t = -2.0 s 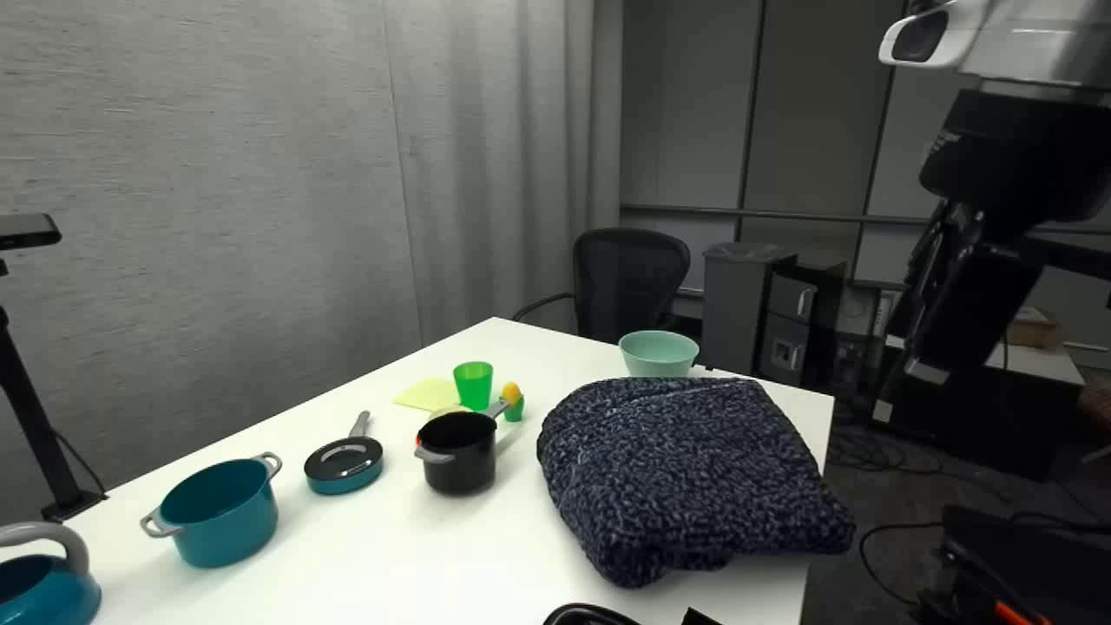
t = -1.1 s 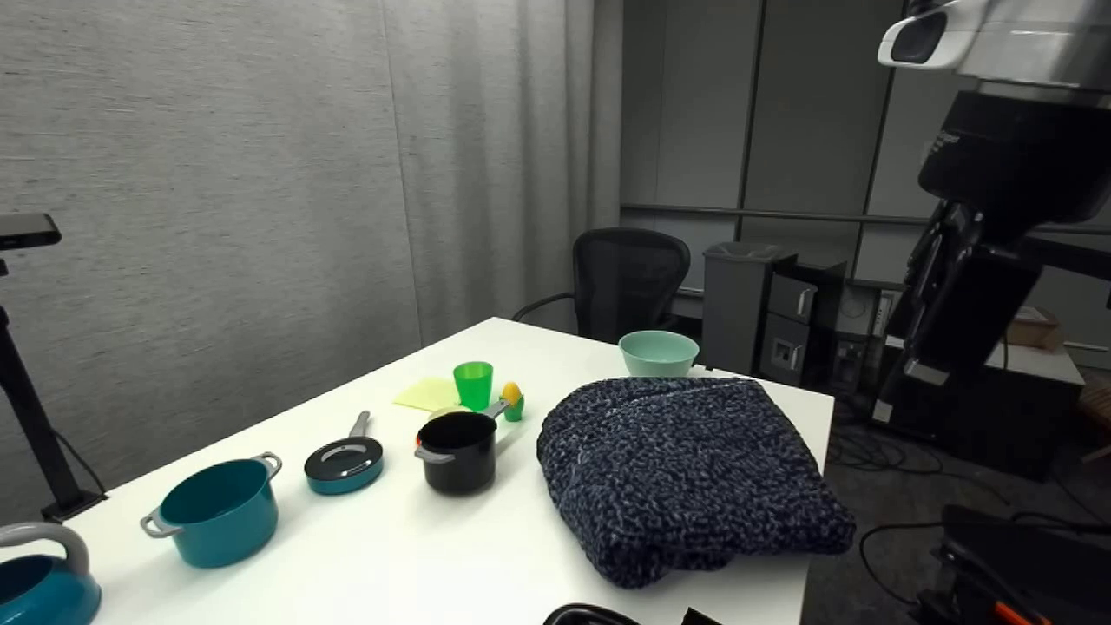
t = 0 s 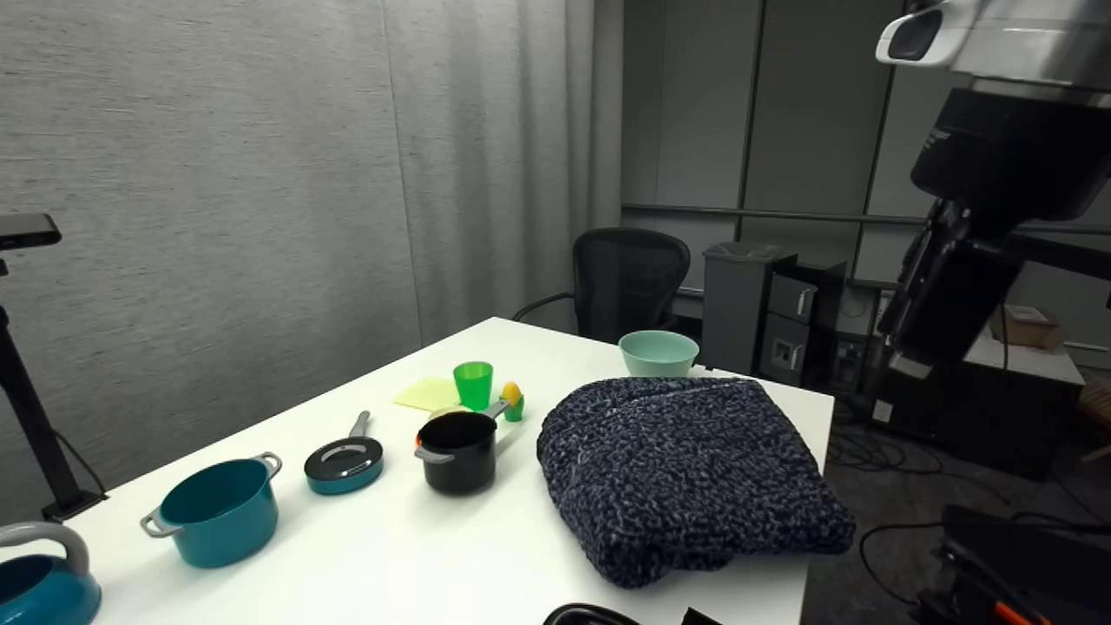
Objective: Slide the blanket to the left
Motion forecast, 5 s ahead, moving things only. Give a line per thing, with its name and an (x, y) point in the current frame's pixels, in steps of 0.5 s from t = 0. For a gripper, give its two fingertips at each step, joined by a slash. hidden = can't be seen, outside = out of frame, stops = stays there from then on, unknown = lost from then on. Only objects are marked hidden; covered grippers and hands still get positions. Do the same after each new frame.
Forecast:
dark blue knitted blanket: (687, 476) (687, 476) (687, 476) (687, 476) (687, 476) (687, 476) (687, 476) (661, 481) (624, 488) (610, 491) (611, 491)
black robot gripper: (866, 392)/(892, 417) (751, 406)/(784, 388) (714, 437)/(783, 421) (743, 446)/(812, 432) (772, 454)/(841, 442) (775, 469)/(841, 457) (759, 492)/(820, 481) (708, 511)/(769, 500) (646, 529)/(708, 516) (624, 517)/(679, 505) (629, 485)/(671, 475)

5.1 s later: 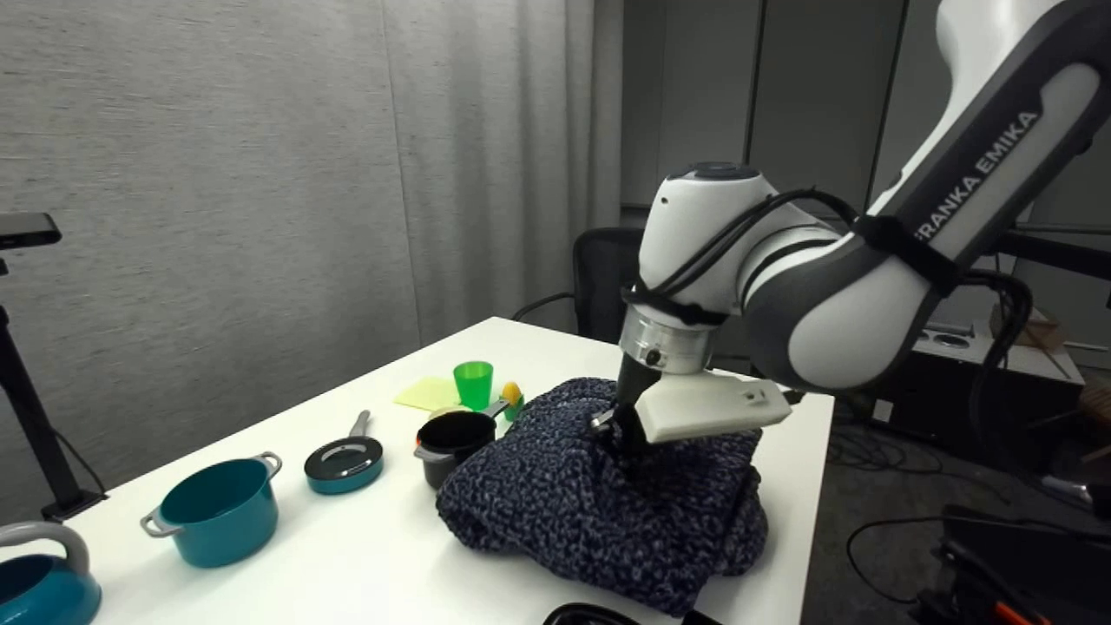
dark blue knitted blanket: (611, 491) (611, 491) (611, 491) (611, 491) (609, 493) (555, 513) (460, 534) (374, 545) stops
black robot gripper: (630, 481)/(670, 470) (675, 393)/(683, 392) (709, 356)/(716, 356) (706, 383)/(713, 383) (702, 457)/(709, 457) (648, 514)/(656, 514) (579, 567)/(588, 567) (525, 595)/(535, 595) (544, 512)/(553, 513) (564, 429)/(571, 431) (571, 423)/(578, 425)

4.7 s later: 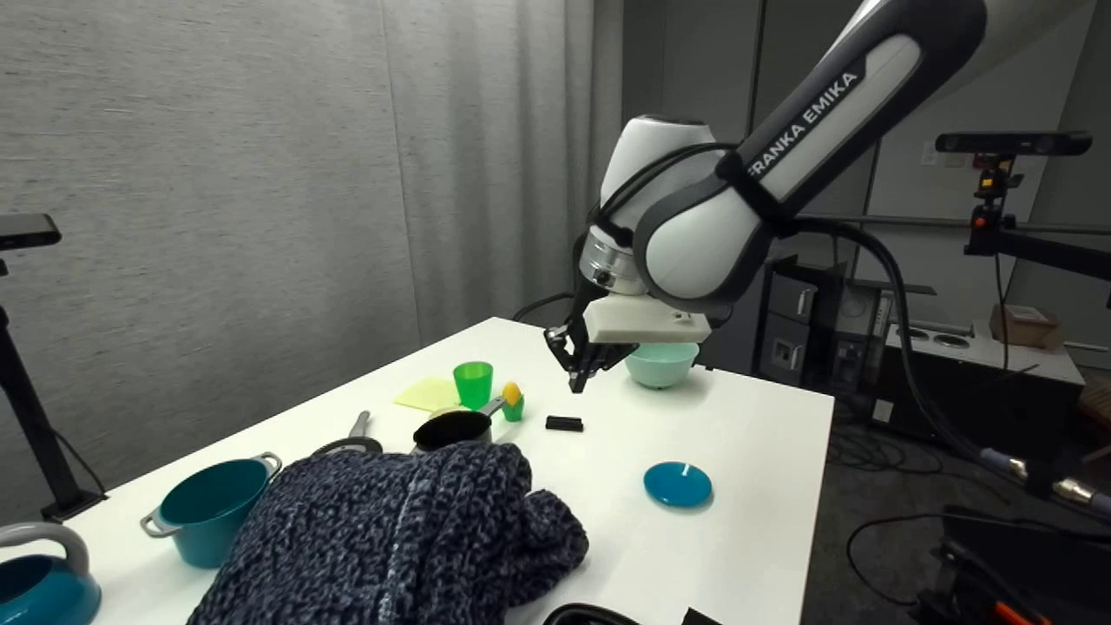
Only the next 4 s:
dark blue knitted blanket: (382, 545) (382, 545) (378, 547) (360, 553) (340, 557) (319, 561) stops
black robot gripper: (573, 391)/(580, 392) (569, 452)/(576, 453) (553, 513)/(560, 515) (505, 569)/(513, 570) (467, 592)/(476, 593) (429, 614)/(439, 615) (437, 546)/(448, 547) (536, 436)/(546, 439) (596, 393)/(606, 396)

